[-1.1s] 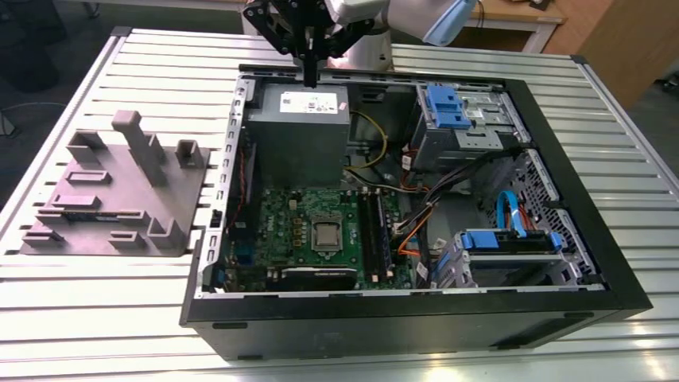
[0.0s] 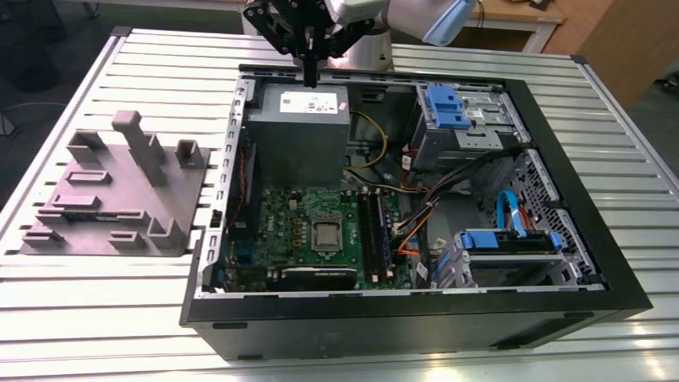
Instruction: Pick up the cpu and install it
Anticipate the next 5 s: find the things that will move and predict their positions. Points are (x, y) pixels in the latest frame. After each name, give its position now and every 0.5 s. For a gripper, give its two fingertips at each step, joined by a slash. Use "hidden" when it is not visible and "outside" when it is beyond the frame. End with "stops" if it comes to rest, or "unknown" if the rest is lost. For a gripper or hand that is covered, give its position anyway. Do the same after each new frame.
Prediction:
gripper: (312, 86)/(312, 86) (312, 86)/(312, 86) (312, 87)/(312, 87) (312, 89)/(312, 89) (312, 95)/(312, 95) (312, 96)/(312, 96) (311, 98)/(311, 98) (310, 99)/(310, 99) (310, 103)/(310, 103) stops

